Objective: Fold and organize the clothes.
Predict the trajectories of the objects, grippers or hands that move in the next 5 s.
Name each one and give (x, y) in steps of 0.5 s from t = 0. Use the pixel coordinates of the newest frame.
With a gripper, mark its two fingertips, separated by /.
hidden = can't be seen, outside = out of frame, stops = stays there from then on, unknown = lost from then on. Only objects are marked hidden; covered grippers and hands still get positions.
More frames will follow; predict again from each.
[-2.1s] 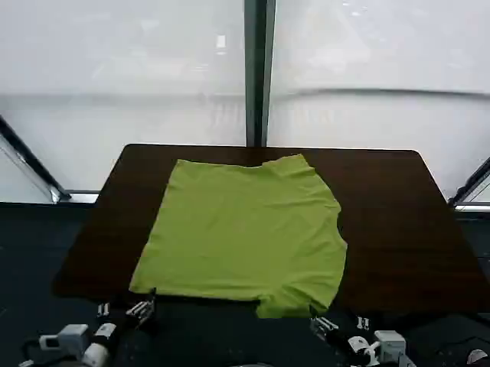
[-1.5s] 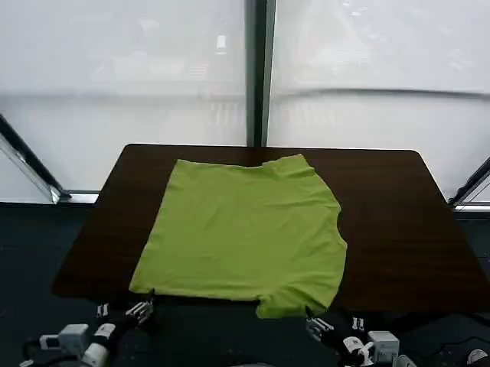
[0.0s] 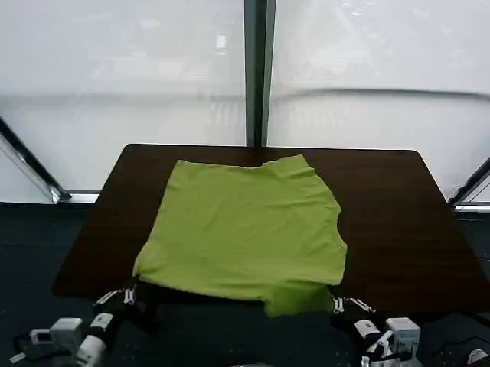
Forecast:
green T-shirt: (245, 233) (246, 223) (246, 212) (248, 207) (249, 205) (249, 205) (249, 205) (249, 205) (251, 213) (250, 225) (247, 237)
left gripper: (136, 277)/(139, 277) (141, 254)/(144, 254) (147, 230)/(150, 230) (152, 218)/(155, 218) (149, 208)/(159, 210) (141, 218)/(165, 215) (142, 230)/(169, 226) (155, 236)/(162, 234) (152, 246)/(155, 246) (145, 260)/(149, 260) (139, 275)/(142, 275)
right gripper: (328, 286)/(332, 286) (328, 260)/(332, 260) (328, 235)/(332, 235) (326, 215)/(330, 215) (321, 203)/(330, 204) (321, 220)/(347, 219) (323, 246)/(352, 243) (327, 245)/(343, 247) (345, 262)/(350, 262) (352, 275)/(355, 275) (356, 288)/(359, 288)

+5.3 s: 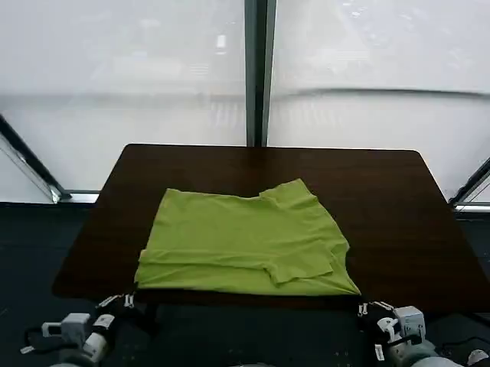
left gripper: (135, 284)/(138, 284) (110, 281)/(140, 280) (126, 235)/(158, 232) (142, 196)/(167, 193) (155, 188)/(174, 187) (164, 190)/(179, 189) (167, 192)/(177, 192) (170, 192)/(174, 193) (171, 193)/(175, 193) (161, 190)/(163, 192) (154, 189)/(156, 190)
right gripper: (359, 295)/(362, 295) (343, 292)/(374, 288) (336, 238)/(370, 233) (328, 196)/(358, 193) (309, 193)/(334, 193) (303, 193)/(324, 192) (304, 194)/(320, 193) (310, 195)/(316, 195) (309, 194)/(312, 193) (312, 190)/(315, 190) (318, 191)/(322, 192)

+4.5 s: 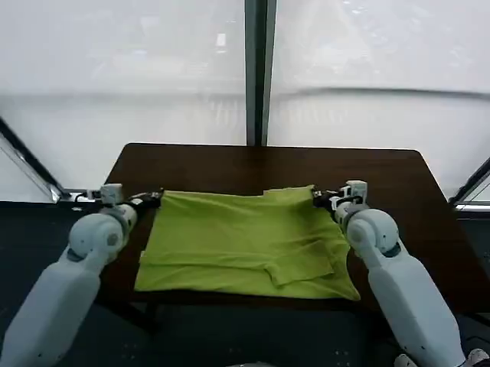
green T-shirt: (246, 245) (245, 245) (245, 252) (245, 258) stops
left gripper: (161, 190)/(163, 192) (154, 189)/(156, 190) (147, 209)/(149, 210) (140, 229)/(143, 230) (134, 244)/(139, 245) (134, 239)/(149, 239) (135, 235)/(160, 233) (140, 232)/(162, 230) (149, 229)/(159, 230) (153, 225)/(156, 228) (153, 225)/(156, 227)
right gripper: (312, 190)/(315, 190) (318, 191)/(322, 192) (319, 213)/(323, 214) (320, 235)/(324, 236) (322, 251)/(327, 251) (325, 243)/(341, 243) (329, 235)/(355, 234) (333, 231)/(356, 229) (337, 229)/(347, 227) (338, 228)/(343, 226) (326, 231)/(341, 230)

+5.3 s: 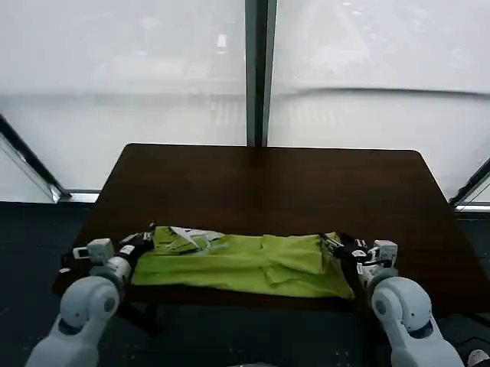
green T-shirt: (243, 261) (241, 256) (236, 247) (235, 245) (235, 245) (235, 245) (235, 245) (230, 245) (201, 243) (184, 241) (206, 242)
left gripper: (152, 224)/(155, 226) (149, 223)/(152, 224) (143, 217)/(147, 219) (142, 225)/(148, 224) (141, 237)/(150, 233) (141, 246)/(153, 239) (144, 246)/(158, 239) (143, 244)/(155, 238) (114, 236)/(121, 234) (106, 230)/(110, 230) (175, 229)/(179, 229)
right gripper: (319, 233)/(340, 232) (334, 230)/(340, 229) (333, 219)/(339, 218) (333, 219)/(348, 217) (334, 222)/(359, 218) (336, 225)/(368, 219) (335, 224)/(368, 218) (333, 221)/(364, 217) (333, 219)/(364, 216) (334, 218)/(366, 215) (339, 221)/(373, 218)

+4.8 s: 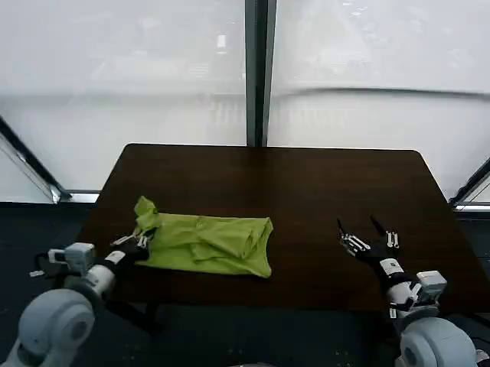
green T-shirt: (199, 242) (216, 242) (222, 242) (227, 243) (227, 245) (227, 245) (227, 245) (227, 245) (228, 245) (228, 245) (222, 244)
left gripper: (152, 229)/(156, 229) (210, 230)/(214, 229) (240, 233)/(244, 232) (254, 235)/(262, 235) (245, 236)/(272, 241) (193, 215)/(222, 220) (181, 220)/(210, 224) (173, 222)/(203, 225) (178, 222)/(206, 226) (173, 230)/(198, 228) (171, 229)/(187, 227)
right gripper: (338, 219)/(371, 216) (341, 224)/(375, 221) (339, 225)/(373, 225) (337, 228)/(369, 227) (324, 228)/(356, 225) (280, 226)/(310, 218) (268, 217)/(283, 213) (276, 222)/(279, 222) (290, 215)/(319, 209) (290, 212)/(322, 206) (290, 210)/(323, 204)

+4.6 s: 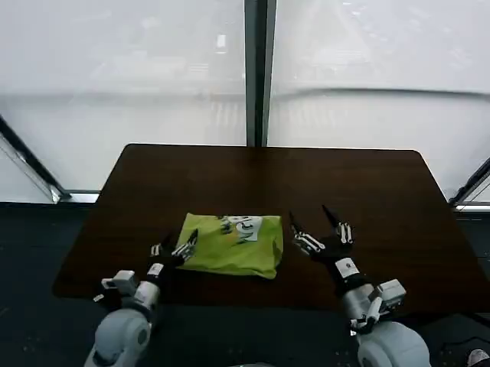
green T-shirt: (228, 245) (220, 243) (211, 241) (192, 239) (174, 236) (178, 238) (178, 238) (187, 238) (219, 237) (253, 235) (264, 235)
left gripper: (172, 231)/(197, 229) (171, 228)/(184, 226) (174, 227)/(179, 226) (196, 233)/(202, 231) (217, 238)/(224, 237) (206, 209)/(240, 210) (162, 183)/(196, 190) (157, 186)/(193, 191) (153, 189)/(190, 193) (152, 195)/(188, 199) (150, 208)/(186, 212)
right gripper: (290, 212)/(322, 205) (290, 210)/(323, 204) (290, 209)/(323, 204) (289, 213)/(322, 208) (288, 216)/(321, 211) (262, 239)/(292, 232) (217, 247)/(248, 244) (232, 242)/(244, 242) (267, 237)/(271, 238) (305, 231)/(316, 228) (327, 223)/(357, 213)

